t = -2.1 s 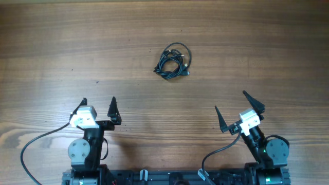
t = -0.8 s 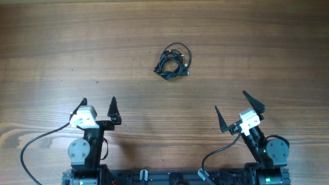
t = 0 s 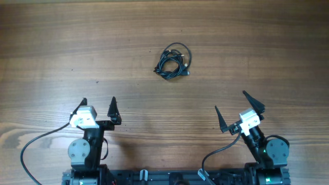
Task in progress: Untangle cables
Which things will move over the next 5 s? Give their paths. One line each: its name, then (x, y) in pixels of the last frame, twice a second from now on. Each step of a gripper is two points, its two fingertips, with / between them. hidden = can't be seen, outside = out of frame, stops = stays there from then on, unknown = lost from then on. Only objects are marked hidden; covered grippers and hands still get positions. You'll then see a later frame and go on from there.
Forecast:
robot's left gripper: (87, 99)/(113, 98) (87, 99)/(113, 98) (87, 99)/(113, 98) (87, 99)/(113, 98) (87, 99)/(113, 98) (87, 99)/(113, 98) (89, 96)/(116, 97) (91, 65)/(119, 66) (135, 47)/(159, 50) (148, 60)/(166, 56) (157, 75)/(165, 69)
robot's right gripper: (216, 106)/(242, 92) (216, 106)/(242, 92) (216, 106)/(242, 92) (216, 106)/(242, 92) (216, 106)/(242, 92) (214, 108)/(239, 92) (211, 111)/(234, 91) (214, 93)/(237, 74) (208, 64)/(227, 57) (206, 60)/(225, 58) (206, 60)/(225, 60)

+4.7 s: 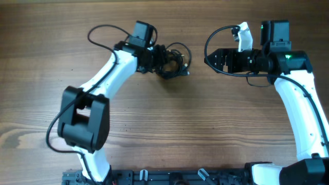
tangled black cable bundle: (172, 63) (174, 62) (176, 62) (177, 61) (179, 52) (186, 59) (187, 60) (177, 52) (175, 51) (174, 52) (172, 51)
robot's left gripper: (156, 66)/(169, 60) (154, 74)/(162, 68) (157, 72)/(160, 69) (161, 49)/(161, 49) (171, 36)/(171, 36) (182, 42)/(182, 42) (182, 44)/(183, 44) (166, 36)/(166, 36) (164, 35)/(164, 35) (165, 37)/(165, 37) (166, 37)/(166, 37)
robot's right gripper: (206, 60)/(225, 59) (206, 60)/(225, 60) (206, 61)/(225, 61) (206, 60)/(225, 59) (201, 47)/(214, 42) (201, 52)/(211, 46) (198, 53)/(206, 46) (191, 50)/(199, 50) (175, 59)/(183, 56) (167, 52)/(175, 45) (162, 48)/(167, 46)

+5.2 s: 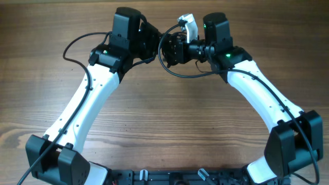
tangled black cable bundle: (171, 50) (178, 54) (188, 50) (188, 50) (189, 49) (191, 46) (183, 57) (168, 78) (161, 80) (160, 79) (158, 79)
robot's left gripper: (165, 38)/(165, 38) (158, 51)/(171, 45) (178, 48)/(189, 45) (183, 46)/(191, 46) (183, 49)/(183, 49) (174, 53)/(174, 53) (166, 59)/(166, 59) (154, 70)/(154, 70) (137, 79)/(155, 74) (136, 83)/(148, 78) (143, 82)/(143, 82)
robot's right gripper: (164, 47)/(165, 47) (184, 36)/(185, 36) (184, 38)/(185, 39) (185, 37)/(185, 38) (184, 42)/(185, 43) (195, 37)/(195, 38) (208, 25)/(208, 25) (228, 27)/(228, 27) (212, 43)/(214, 46) (209, 49)/(212, 51) (208, 53)/(211, 55)

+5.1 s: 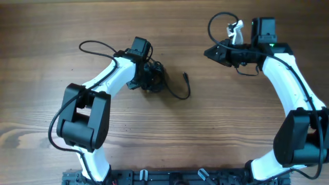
tangled black cable bundle: (158, 79) (166, 56) (164, 50) (169, 51) (172, 54) (172, 58) (176, 64) (182, 72) (181, 87) (175, 99) (173, 97)
robot's left gripper: (144, 82)/(144, 82) (157, 54)/(158, 54) (152, 48)/(153, 47) (157, 50)/(157, 50) (163, 52)/(163, 52) (164, 53)/(165, 53) (161, 59)/(162, 59) (168, 68)/(169, 68) (174, 78)/(182, 82) (152, 71)/(166, 67) (101, 73)/(114, 60)
robot's right gripper: (205, 54)/(208, 55) (183, 49)/(186, 49) (176, 44)/(181, 45) (167, 36)/(174, 40) (167, 40)/(172, 44) (163, 45)/(168, 49) (172, 43)/(172, 43) (206, 32)/(206, 32) (216, 49)/(220, 50) (206, 53)/(213, 54) (159, 85)/(165, 84)

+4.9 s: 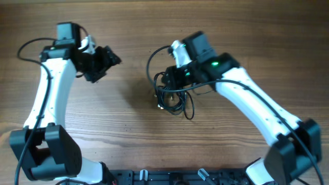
tangled black cable bundle: (173, 97) (173, 98) (168, 72) (175, 71) (181, 69) (188, 59) (187, 56) (175, 48) (162, 49) (169, 62) (168, 63)
robot's left gripper: (109, 72)/(122, 60) (99, 74)/(113, 61) (124, 69)/(136, 62) (158, 57)/(171, 52) (167, 61)/(179, 56) (173, 66)/(176, 64) (175, 61)/(175, 60) (155, 49)/(155, 48) (145, 47)/(145, 47) (155, 58)/(155, 58) (156, 59)/(157, 59)
robot's right gripper: (164, 80)/(171, 78) (147, 88)/(155, 87) (163, 52)/(163, 52) (174, 43)/(174, 43) (175, 41)/(175, 42) (174, 34)/(174, 34) (195, 13)/(195, 13) (218, 46)/(219, 46) (213, 50)/(219, 52) (195, 42)/(202, 41) (169, 48)/(176, 45)

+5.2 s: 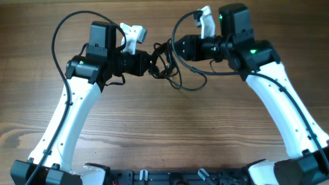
tangled black cable bundle: (168, 63) (163, 72) (159, 83) (158, 90) (158, 90) (158, 90) (157, 89) (157, 73) (156, 62) stops
robot's left gripper: (154, 60)/(154, 60) (146, 58)/(146, 58) (147, 82)/(151, 78) (133, 80)/(158, 80) (153, 84)/(166, 92) (158, 90)/(163, 96) (161, 96)/(161, 96) (160, 70)/(161, 70) (161, 67)/(161, 67) (160, 67)/(161, 67) (163, 56)/(163, 57)
robot's right gripper: (172, 47)/(182, 46) (169, 51)/(180, 50) (187, 53)/(201, 54) (194, 53)/(208, 54) (203, 50)/(218, 52) (203, 50)/(218, 52) (203, 50)/(217, 52) (187, 53)/(200, 52) (165, 61)/(176, 57) (163, 60)/(167, 58) (159, 55)/(164, 54)

